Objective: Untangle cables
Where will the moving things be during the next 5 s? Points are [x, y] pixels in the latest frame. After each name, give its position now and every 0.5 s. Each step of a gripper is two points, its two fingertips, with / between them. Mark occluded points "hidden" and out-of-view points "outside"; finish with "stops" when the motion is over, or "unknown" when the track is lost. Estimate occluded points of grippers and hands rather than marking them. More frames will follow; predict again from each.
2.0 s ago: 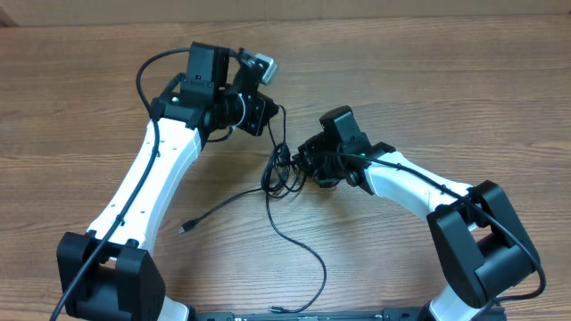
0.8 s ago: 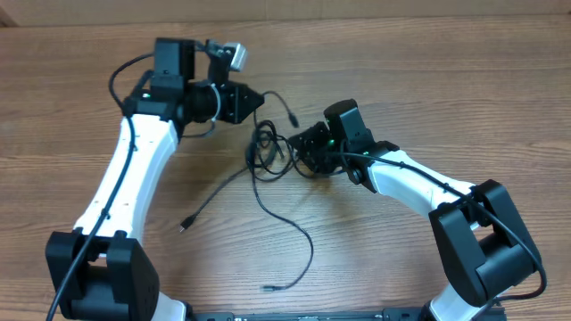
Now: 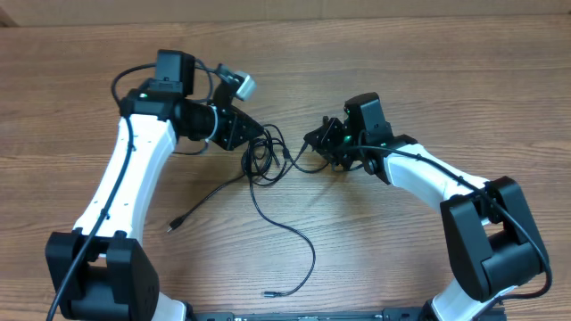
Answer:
tangled black cables: [266, 173] [267, 174] [268, 175] [269, 175] [269, 174] [268, 168] [269, 162] [272, 156] [275, 151] stops
robot's left gripper: [264, 131]/[264, 131] [286, 164]/[287, 165] [274, 162]/[300, 182] [253, 129]/[284, 140] [252, 148]/[265, 149] [259, 141]/[260, 141] [267, 131]/[267, 131] [273, 121]/[274, 121] [286, 110]/[286, 110] [273, 100]/[273, 100] [267, 118]/[267, 118]
robot's right gripper: [308, 147]/[314, 153] [321, 148]/[324, 150] [322, 146]/[325, 149] [317, 140]/[321, 143] [308, 139]/[313, 142] [306, 140]/[312, 144] [290, 144]/[303, 153] [293, 142]/[304, 160] [297, 154]/[308, 171] [306, 153]/[317, 170] [321, 153]/[324, 157]

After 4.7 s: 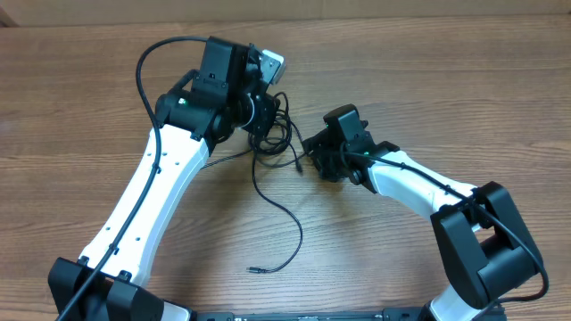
tangled black cables: [271, 150] [272, 152] [272, 156] [273, 163] [274, 167] [275, 164] [276, 165] [277, 165] [278, 166] [278, 164] [263, 151]
robot's left gripper: [270, 108]/[270, 108] [268, 122]/[268, 122] [270, 148]/[270, 148] [273, 165]/[273, 165] [281, 168]/[281, 168] [283, 160]/[285, 160] [261, 123]/[281, 124] [256, 130]/[272, 132] [266, 132]/[277, 134] [270, 138]/[270, 138] [248, 112]/[248, 112]
robot's right gripper: [307, 154]/[318, 169] [326, 152]/[326, 152] [328, 147]/[328, 147] [342, 157]/[345, 158] [353, 159]/[361, 164] [351, 157]/[365, 165] [350, 156]/[366, 166] [350, 156]/[367, 166] [349, 156]/[367, 166] [349, 156]/[366, 166] [318, 127]/[335, 129]

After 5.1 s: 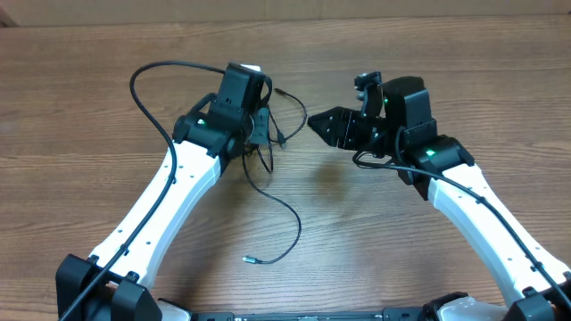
tangled black cables: [260, 148] [254, 158] [263, 165] [272, 173] [269, 175] [266, 177] [263, 178] [255, 177] [266, 179] [277, 181] [289, 182]
robot's left gripper: [247, 118]/[247, 118] [241, 127]/[242, 126] [265, 141]/[265, 141] [273, 145]/[274, 146] [279, 150]/[279, 150] [264, 154]/[264, 154] [251, 154]/[251, 154] [232, 153]/[233, 153] [230, 153]/[230, 153] [206, 159]/[210, 158] [227, 174]/[248, 171]
robot's right gripper: [310, 129]/[326, 131] [282, 166]/[298, 168] [278, 157]/[288, 162] [286, 165]/[296, 169] [287, 162]/[296, 165] [295, 164]/[295, 164] [306, 154]/[306, 154] [346, 171]/[346, 171] [408, 176]/[408, 176] [432, 179]/[432, 179] [423, 175]/[423, 175]

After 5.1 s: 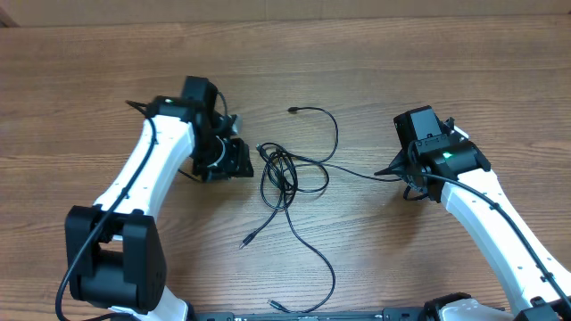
tangled black cables: [292, 182] [293, 182] [292, 182] [291, 182] [287, 179] [293, 175] [316, 175] [326, 175] [326, 175] stops
robot's left gripper: [235, 178]/[255, 176] [262, 209]/[273, 210] [263, 219]/[278, 222] [254, 217]/[271, 221] [248, 217]/[248, 217] [171, 151]/[172, 151] [157, 151]/[169, 143] [230, 154]/[250, 145] [279, 166]/[295, 155] [265, 168]/[289, 152] [282, 185]/[309, 169]
robot's right gripper: [423, 175]/[423, 175] [421, 174]/[421, 174] [419, 172]/[419, 172] [415, 172]/[415, 172] [413, 169]/[413, 169] [454, 165]/[454, 165] [479, 165]/[479, 165] [471, 168]/[471, 168] stops

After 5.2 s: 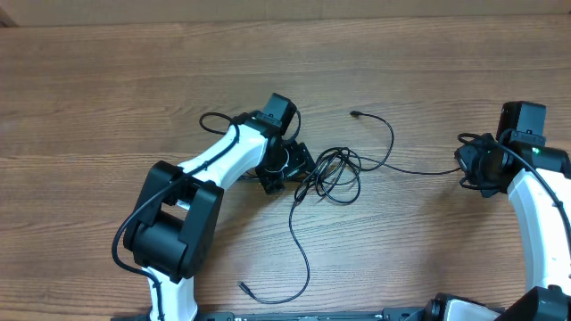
tangled black cables: [332, 179] [333, 179] [328, 183] [321, 185] [311, 185] [286, 182] [260, 180] [245, 179] stops
robot's left gripper: [285, 187]/[312, 171] [297, 176]/[311, 166] [298, 170]/[298, 170] [286, 168]/[286, 167] [284, 167]/[284, 167] [272, 172]/[272, 172] [186, 143]/[186, 143] [130, 156]/[130, 156] [126, 170]/[156, 137] [189, 153]/[196, 150] [211, 167]/[227, 162]
robot's right gripper: [471, 169]/[471, 169] [470, 173]/[470, 173] [433, 163]/[449, 179] [383, 167]/[398, 188] [348, 169]/[356, 186] [348, 175]/[348, 175] [380, 164]/[380, 164] [418, 154]/[418, 154] [400, 155]/[404, 158] [379, 154]/[396, 171] [331, 173]/[349, 184]

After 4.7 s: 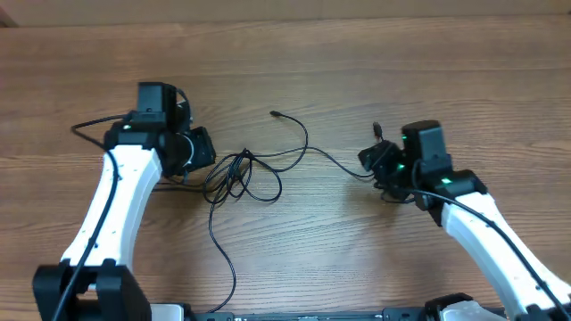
tangled black cables: [243, 179] [244, 178] [245, 176] [248, 176] [251, 175] [252, 175] [250, 176] [255, 176] stops
robot's left gripper: [202, 160]/[215, 155] [215, 172]/[229, 168] [227, 166]/[227, 166] [218, 169]/[240, 165] [229, 170]/[231, 170] [220, 161]/[220, 161] [202, 162]/[229, 159] [226, 155]/[255, 153] [254, 152]/[270, 153] [240, 156]/[265, 157] [219, 161]/[246, 162]
robot's right gripper: [362, 164]/[380, 179] [318, 179]/[337, 189] [310, 186]/[325, 194] [277, 190]/[294, 200] [282, 193]/[287, 197] [284, 192]/[284, 192] [307, 186]/[307, 186] [332, 183]/[332, 183] [336, 182]/[336, 182] [313, 184]/[313, 184] [304, 189]/[304, 189]

